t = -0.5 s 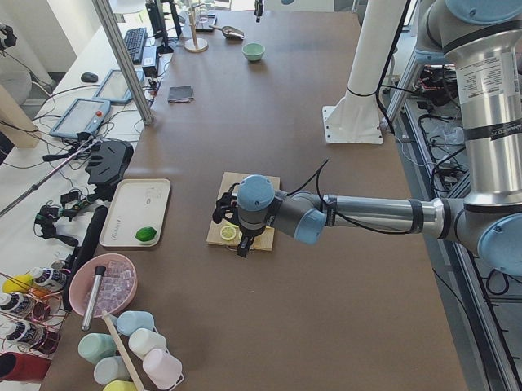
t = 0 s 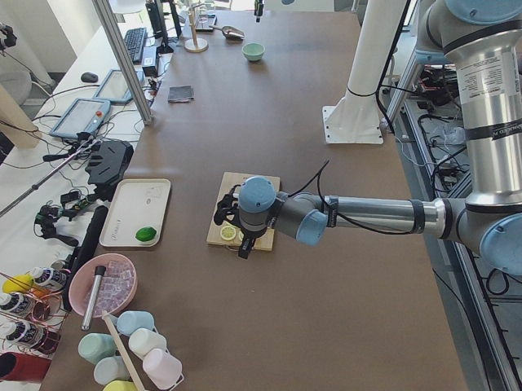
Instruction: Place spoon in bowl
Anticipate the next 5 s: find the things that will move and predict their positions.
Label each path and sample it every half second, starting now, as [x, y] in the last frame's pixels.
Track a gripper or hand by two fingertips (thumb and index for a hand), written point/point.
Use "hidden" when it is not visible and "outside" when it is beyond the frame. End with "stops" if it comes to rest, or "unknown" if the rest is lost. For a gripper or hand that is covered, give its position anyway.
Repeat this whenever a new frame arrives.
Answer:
green bowl: [254, 52] [254, 52] [254, 52] [254, 52] [254, 52] [254, 52] [254, 52] [254, 52] [254, 58] [254, 67] [263, 92]
left gripper: [242, 258]/[245, 256] [240, 260]/[243, 257] [238, 262]/[241, 259] [238, 262]/[240, 259] [235, 259]/[238, 257] [234, 257]/[236, 255] [234, 257]/[236, 255] [233, 257]/[236, 254] [231, 243]/[233, 241] [227, 223]/[229, 221] [229, 210]/[232, 207]
right gripper: [257, 22]/[259, 21] [257, 23]/[259, 22] [258, 25]/[259, 24] [257, 27]/[259, 26] [252, 33]/[254, 32] [249, 39]/[251, 37] [251, 43]/[252, 42] [252, 47]/[253, 46] [254, 55]/[255, 53] [256, 63]/[257, 61] [265, 88]/[266, 86]
hand on the right: outside outside outside outside outside [64, 36]/[74, 34] [85, 35]/[95, 32] [107, 34]/[116, 31] [120, 34]/[130, 31] [130, 36]/[140, 32] [132, 36]/[141, 33]

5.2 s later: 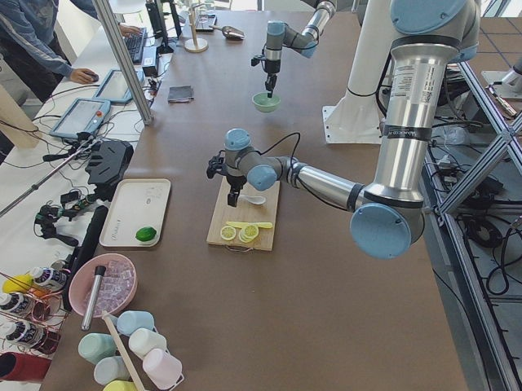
green bowl: [266, 102] [269, 108] [272, 114] [273, 117] [273, 117] [273, 117] hidden hidden hidden [273, 117] [273, 117]
white spoon: [252, 199] [252, 199] [252, 199] [255, 182] [259, 153] [264, 124] hidden hidden hidden [267, 120] [267, 120]
left gripper: [231, 206]/[233, 203] [233, 204]/[235, 201] [235, 202]/[237, 198] [241, 185]/[243, 181] [249, 155]/[251, 152] [258, 126]/[259, 124] [253, 131]/[254, 128] [245, 142]/[247, 139] [238, 153]/[239, 150] [231, 192]/[233, 189] [230, 221]/[233, 217]
right gripper: [269, 98]/[270, 95] [272, 103]/[273, 100] [274, 108]/[275, 105] [272, 100]/[272, 97] [264, 83]/[265, 81] [257, 66]/[258, 64] [255, 61]/[256, 59] [254, 59]/[255, 56] [253, 56]/[254, 53] [251, 45]/[252, 43] [252, 36]/[254, 35]
hand on the right: [131, 36]/[141, 33] [129, 41]/[137, 38] [126, 45]/[133, 43] [120, 47]/[127, 46] [112, 47]/[121, 46] [104, 46]/[114, 46] [103, 46]/[113, 45] [103, 46]/[113, 45] [103, 46]/[113, 45] [123, 38]/[132, 36] [112, 34]/[121, 34]

